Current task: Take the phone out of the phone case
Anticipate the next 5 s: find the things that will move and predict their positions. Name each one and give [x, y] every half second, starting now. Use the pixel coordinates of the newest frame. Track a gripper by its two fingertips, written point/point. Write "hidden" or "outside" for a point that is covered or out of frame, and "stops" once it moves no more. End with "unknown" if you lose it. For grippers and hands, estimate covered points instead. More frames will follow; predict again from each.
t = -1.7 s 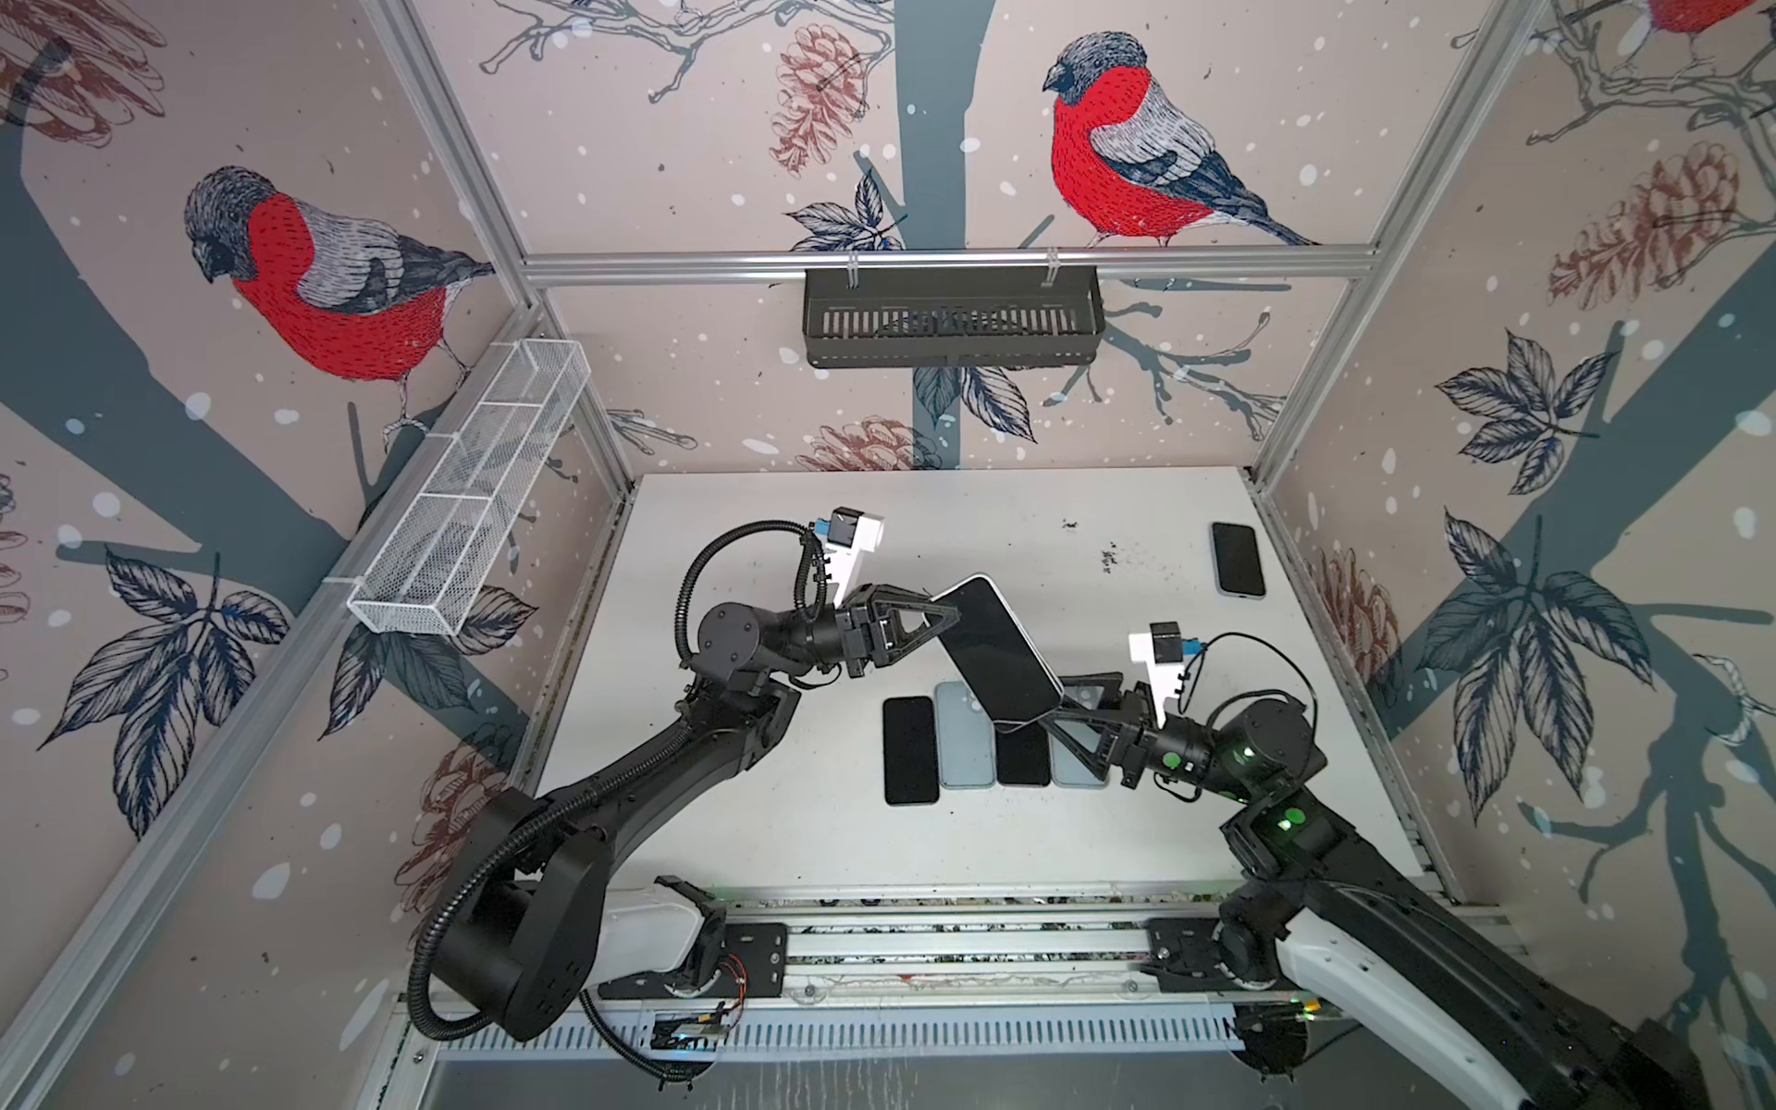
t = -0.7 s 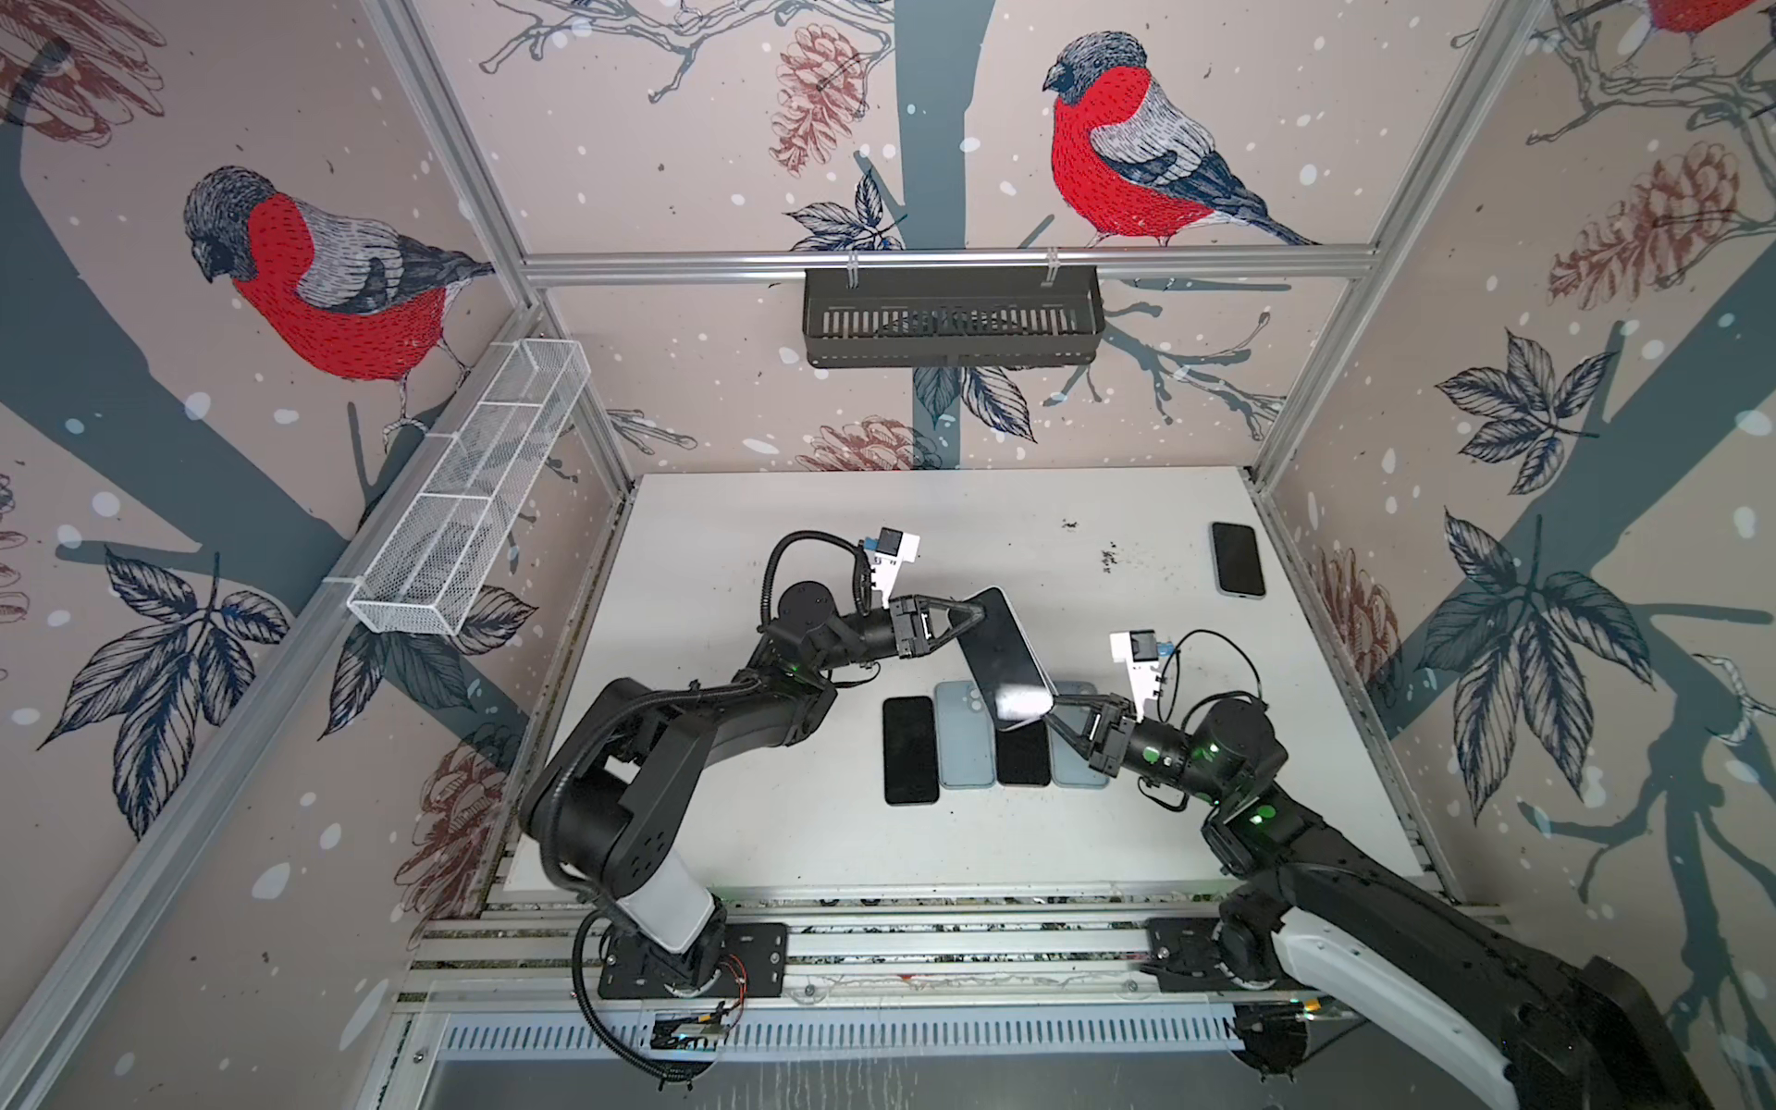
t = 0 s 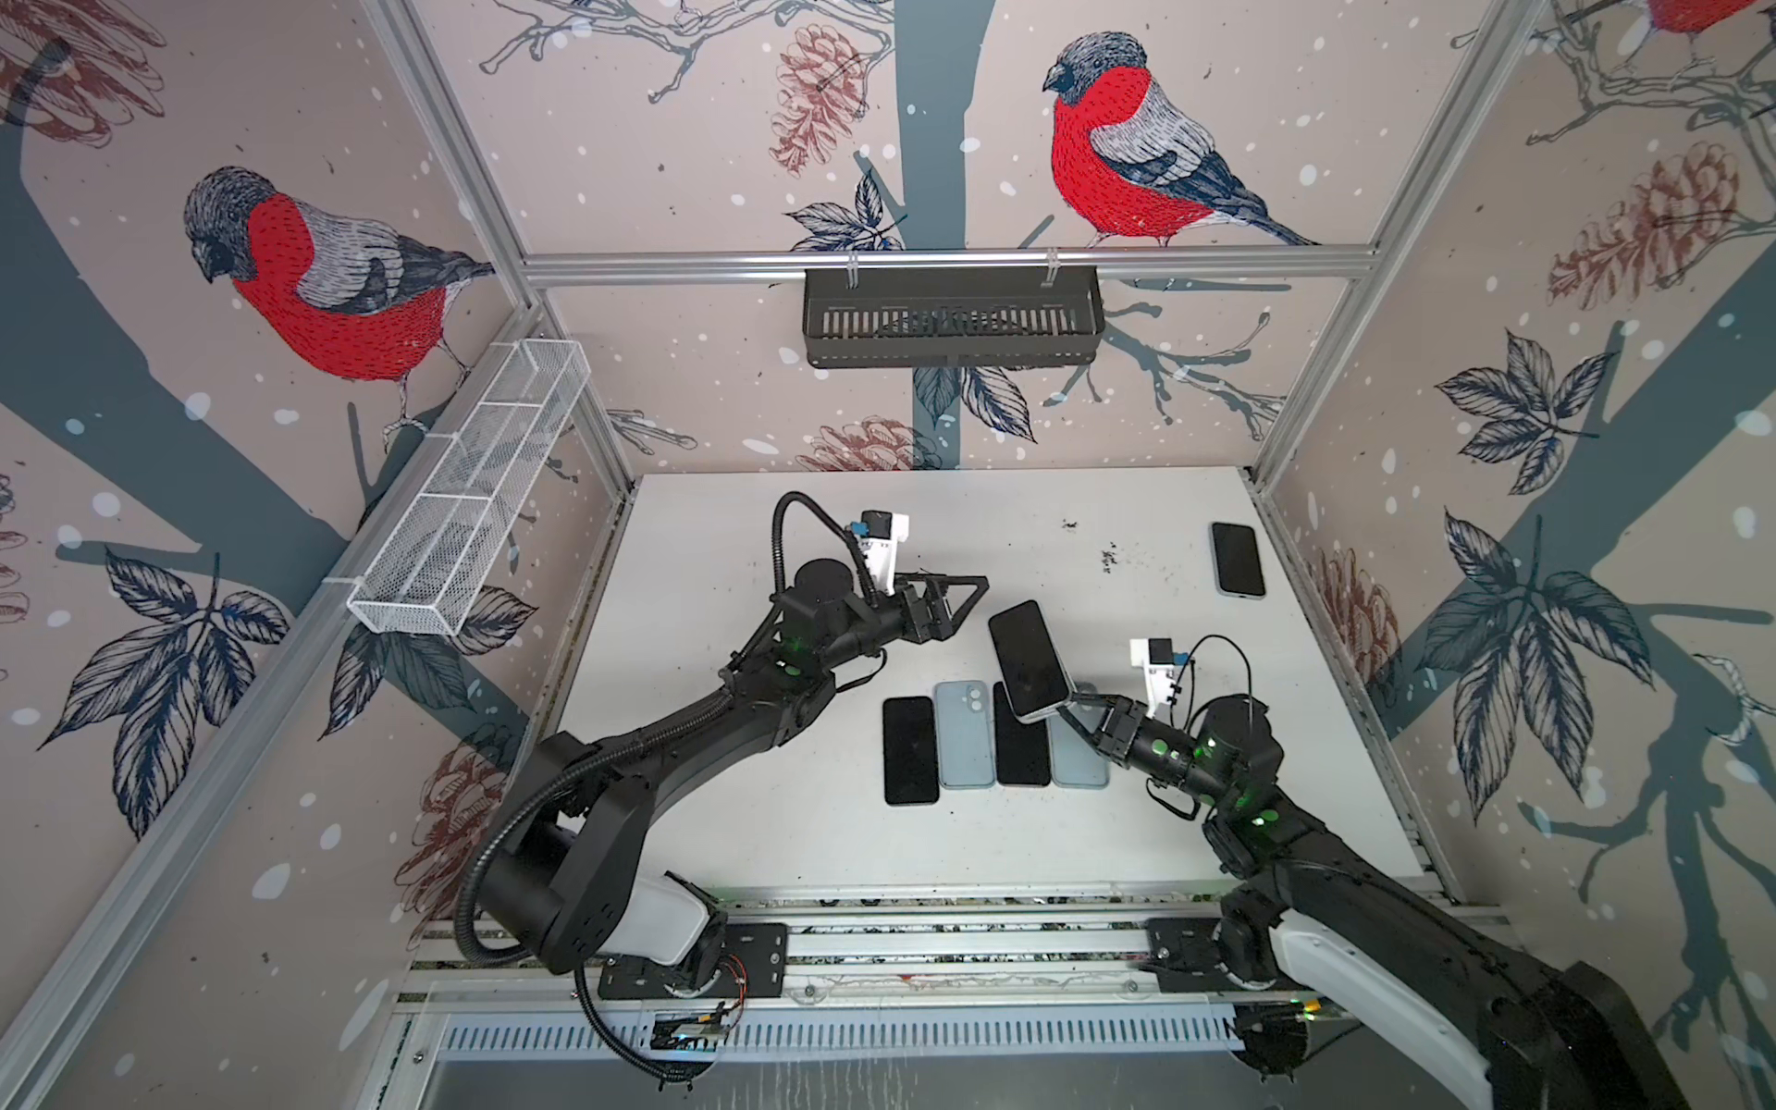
black phone: [1027, 660] [1034, 660] [1042, 661] [1048, 663] hidden hidden hidden [946, 652] [913, 654] [892, 661] [886, 657]
light blue phone case: [1027, 660] [1036, 660] [1045, 661] [1051, 663] [1063, 666] [1063, 668] [1065, 671] [1061, 665] [1008, 642] [958, 633] [940, 635]
robot's left gripper: [950, 580]/[987, 584] [1017, 656]/[1063, 712] [1016, 664]/[1056, 714] [1027, 669]/[1057, 705] [1045, 677]/[1064, 700] [1033, 659]/[1055, 684] [1047, 677]/[1050, 682] [973, 650]/[977, 655] [910, 645]/[912, 650] [906, 657]/[908, 662] [894, 651]/[905, 679]
robot's right gripper: [1054, 697]/[1054, 698] [1057, 702]/[1058, 703] [1062, 702]/[1062, 703] [1067, 700]/[1067, 702] [1072, 698]/[1073, 699] [1067, 707]/[1067, 708] [1065, 711]/[1065, 712] [1074, 709]/[1076, 710] [1020, 671]/[1021, 673] [968, 658]/[970, 660] [951, 648]/[960, 661]

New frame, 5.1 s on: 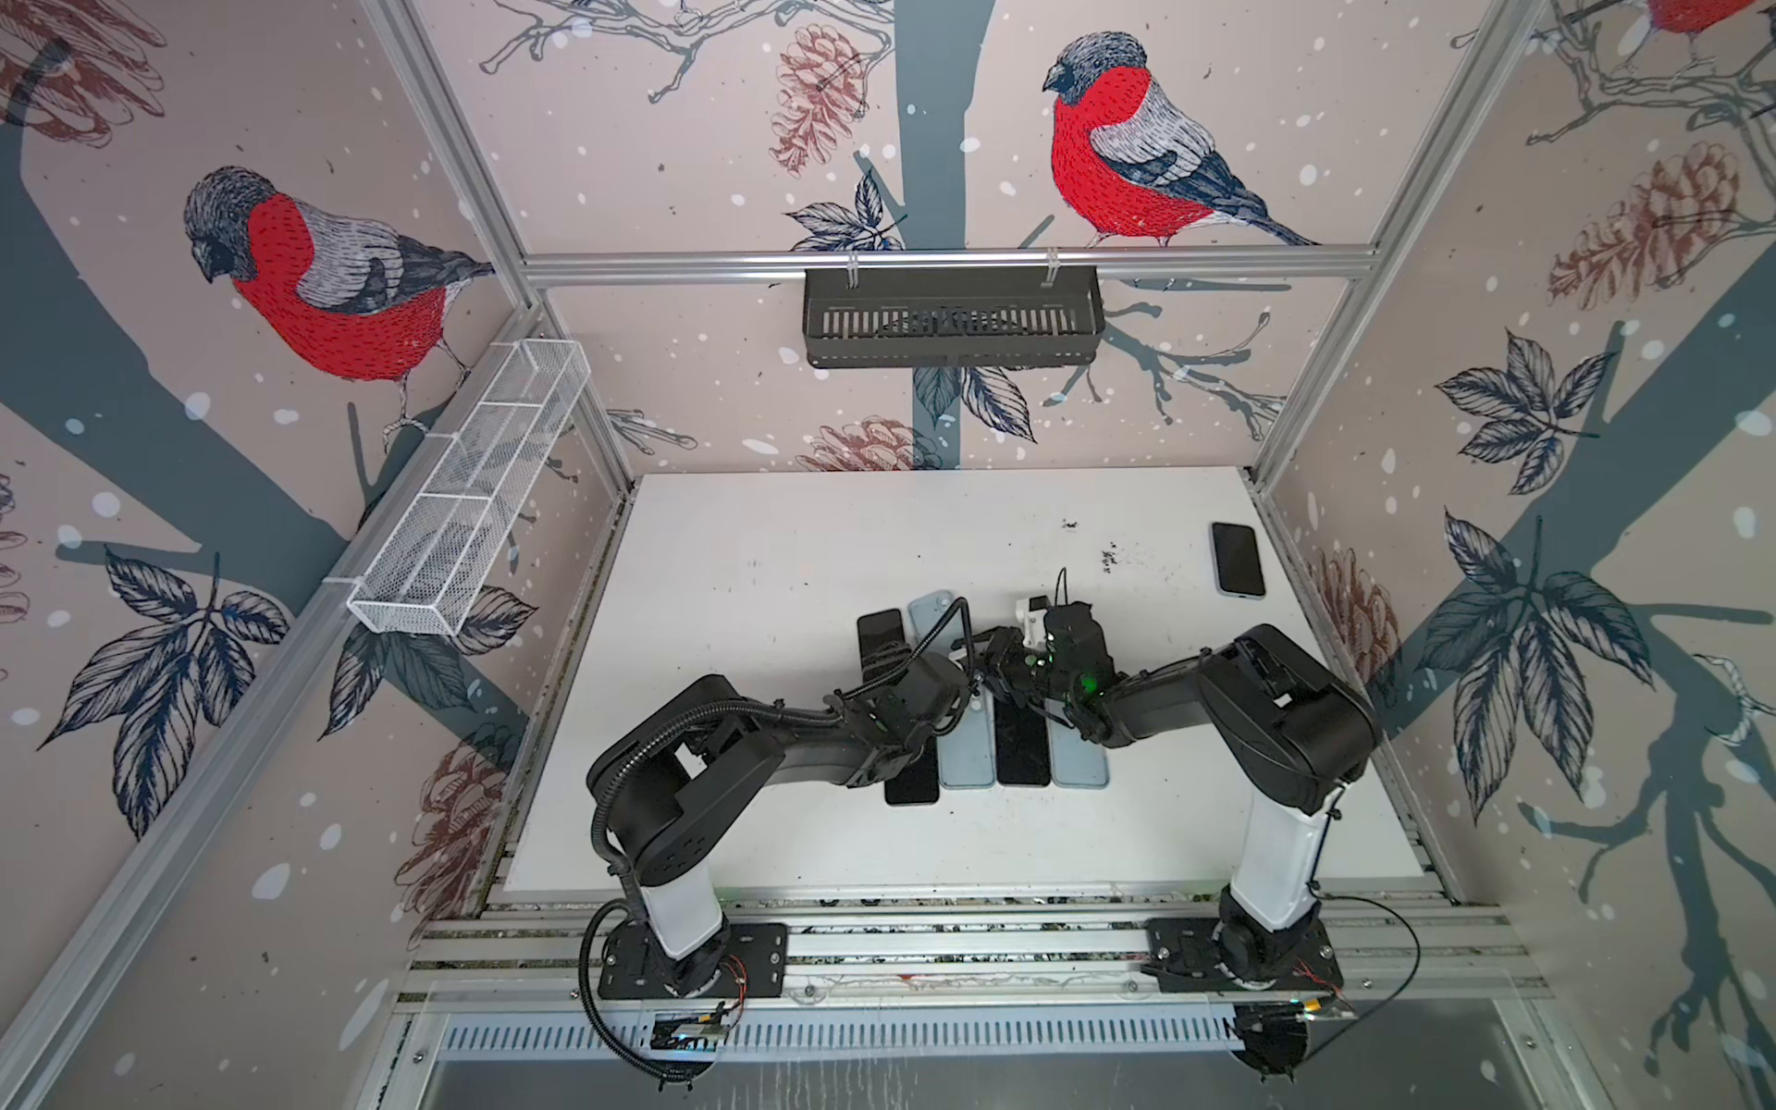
black phone: [885, 655] [879, 638] [872, 621] [873, 631] [874, 635] [874, 635] [889, 639] [898, 641] [905, 644] stops
robot's left gripper: [892, 644]/[907, 682] [878, 624]/[904, 672] [870, 580]/[916, 623] [769, 639]/[833, 638] [809, 650]/[855, 644] [835, 643]/[876, 638] [863, 641]/[901, 641] [875, 641]/[911, 639] [880, 661]/[914, 654] [890, 664]/[924, 657] [859, 635]/[906, 626]
robot's right gripper: [952, 645]/[963, 663] [954, 633]/[971, 665] [947, 612]/[968, 652] [952, 628]/[985, 658] [963, 634]/[994, 634] stops

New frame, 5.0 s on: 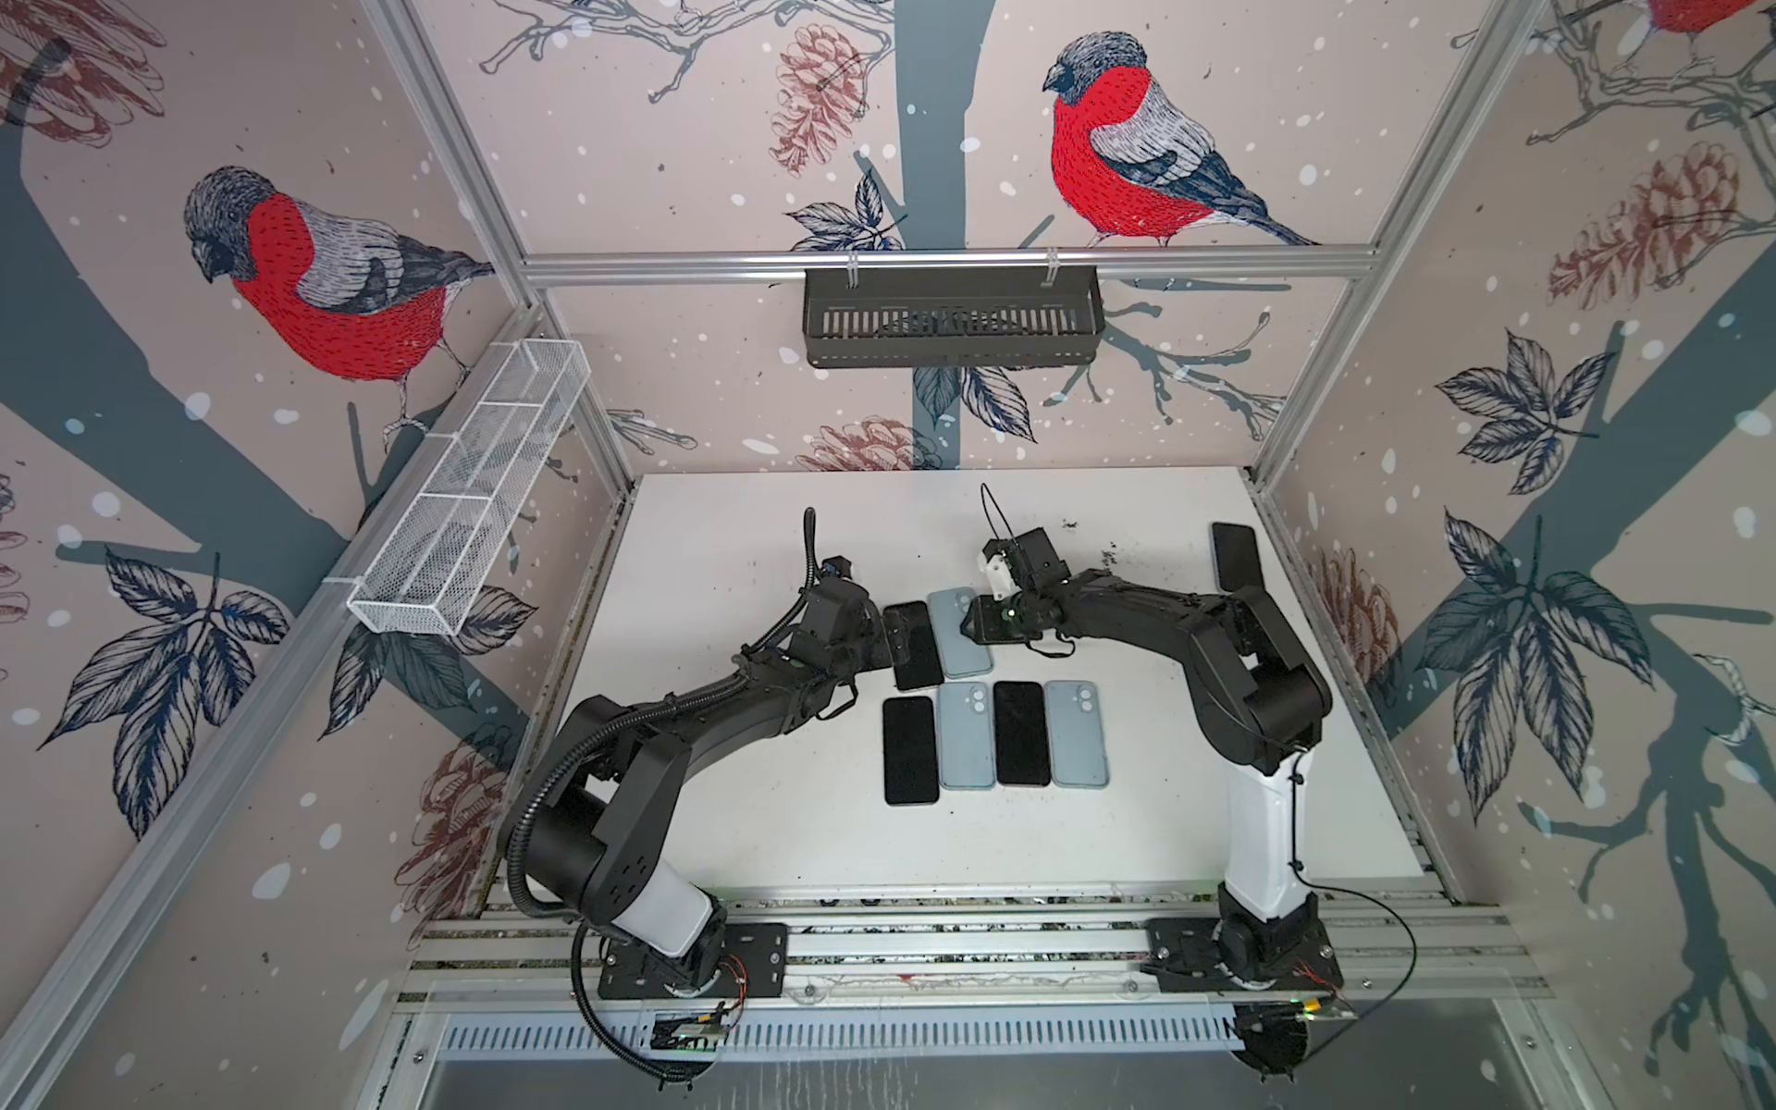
black phone in pale case: [1238, 558] [1238, 558] [1238, 558] [1238, 558] [1238, 558] [1238, 558] [1235, 558] [1208, 563] [1145, 566] [1055, 566] [1007, 574]
robot's left gripper: [860, 635]/[907, 626] [860, 640]/[907, 632] [847, 621]/[904, 617] [836, 599]/[903, 611] [833, 610]/[900, 621] [832, 609]/[898, 620] [836, 607]/[901, 617] [853, 606]/[915, 614] [895, 593]/[948, 591] [940, 572]/[976, 560] [957, 575]/[981, 558]
robot's right gripper: [959, 631]/[980, 631] [955, 639]/[981, 641] [991, 592]/[1047, 594] [1206, 551]/[1272, 574] [1200, 552]/[1262, 566] [1207, 562]/[1267, 575] [1209, 562]/[1253, 570] [1197, 565]/[1240, 572] [1121, 578]/[1161, 579] [1033, 581]/[1070, 570] [989, 596]/[1023, 577]

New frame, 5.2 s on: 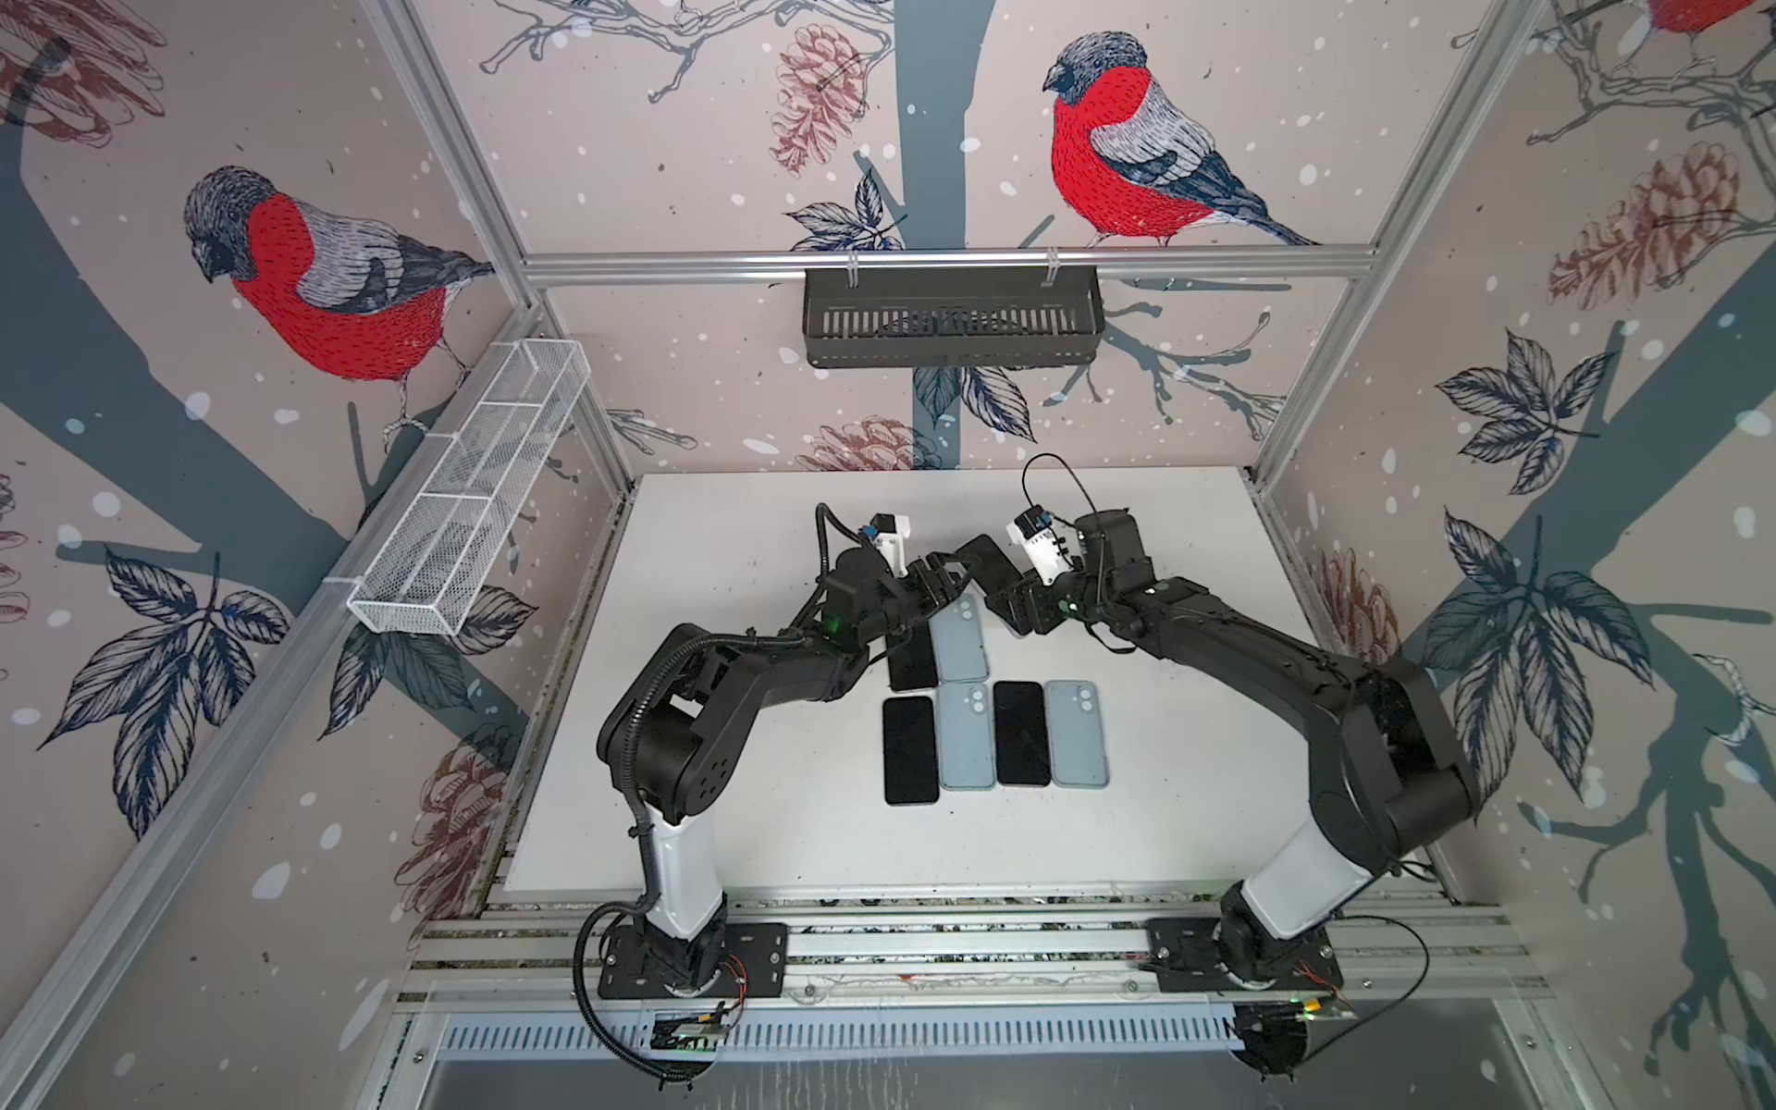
black phone in pale case: [996, 580] [993, 597] [980, 566] [973, 541] [993, 540] [999, 546] [998, 546] [996, 538] [982, 538] [956, 544] [948, 562]
robot's left gripper: [961, 576]/[979, 561] [967, 574]/[971, 570] [943, 564]/[946, 561] [927, 515]/[927, 512] [949, 517]/[948, 515] [954, 526]/[954, 524] [955, 527]/[954, 525] [961, 509]/[961, 507] [962, 509]/[963, 506] [932, 482]/[935, 483] [947, 516]/[949, 519]
robot's right gripper: [987, 602]/[1020, 580] [983, 620]/[1015, 595] [1011, 610]/[1059, 583] [1029, 625]/[1045, 614] [1014, 623]/[1015, 612] [1018, 613]/[1018, 606] [1015, 615]/[1015, 613] [1003, 616]/[1004, 612] [1015, 606]/[1049, 577] [1061, 581]/[1111, 540] [991, 632]/[999, 591]

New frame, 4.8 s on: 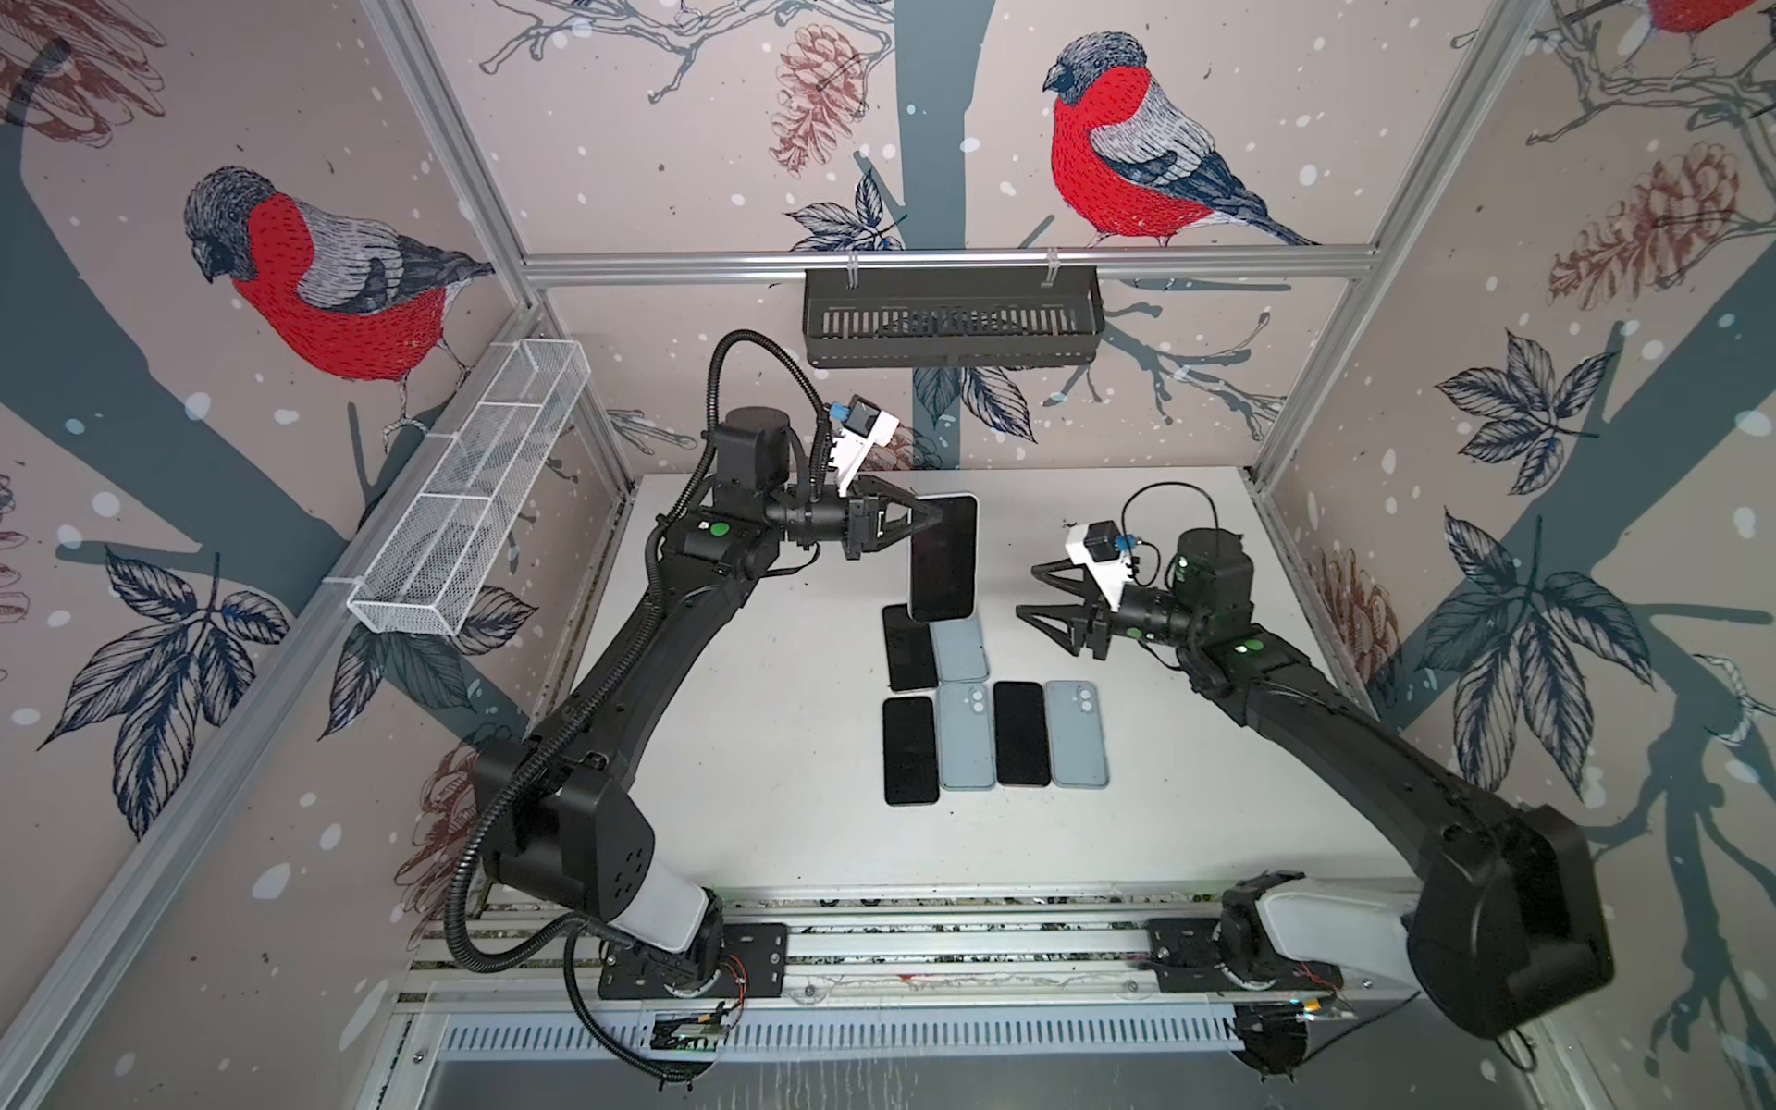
robot's left gripper: [939, 511]/[941, 514] [953, 523]/[955, 527] [956, 525]/[957, 529] [956, 526]/[958, 530] [959, 528]/[961, 532] [976, 519]/[976, 523] [987, 501]/[988, 504] [987, 496]/[988, 498] [982, 497]/[983, 498] [976, 499]/[977, 500] [957, 490]/[958, 490]
robot's right gripper: [1017, 611]/[1031, 573] [978, 632]/[981, 597] [975, 640]/[976, 605] [974, 647]/[972, 613] [972, 635]/[971, 622] [972, 631]/[972, 622] [976, 605]/[979, 588] [983, 601]/[996, 566] [990, 609]/[1015, 554] [1003, 612]/[1036, 552] [1028, 594]/[1085, 532]

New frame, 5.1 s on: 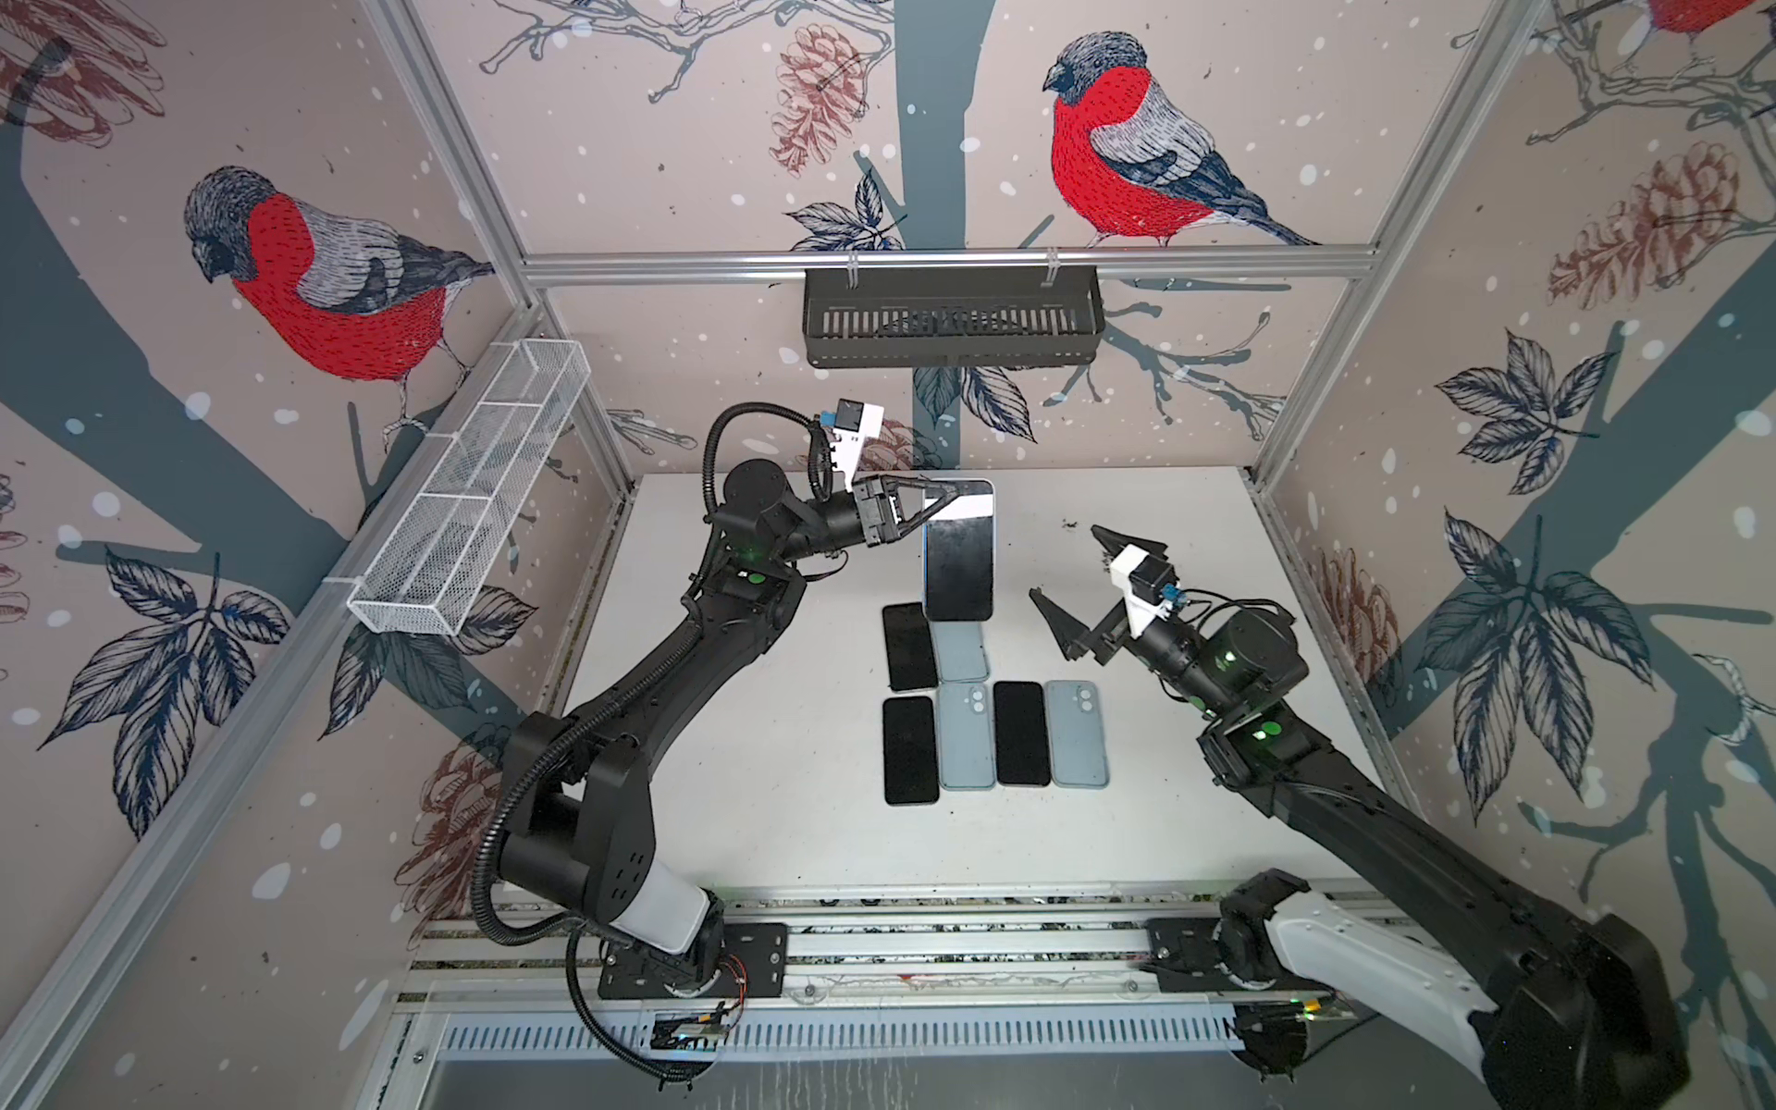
black phone in pale case: [957, 549] [952, 563] [950, 561] [949, 561] [949, 561] [949, 560] [949, 558] [952, 564] [963, 575] [979, 587] [1004, 592]
robot's left gripper: [954, 490]/[955, 489] [932, 514]/[932, 510] [921, 519]/[920, 515] [921, 517]/[920, 513] [920, 515]/[919, 511] [920, 515]/[919, 511] [920, 514]/[919, 510] [923, 517]/[922, 513] [930, 526]/[930, 521] [938, 537]/[948, 509] [938, 538]/[961, 516]
robot's right gripper: [1033, 591]/[1091, 531] [1074, 557]/[1116, 546] [1034, 592]/[1040, 593] [1015, 598]/[1016, 598] [1004, 606]/[1004, 607] [1004, 609]/[1003, 608] [995, 611]/[993, 611] [991, 607]/[990, 608] [992, 614]/[991, 615] [1014, 623]/[1014, 625] [1038, 627]/[1038, 629]

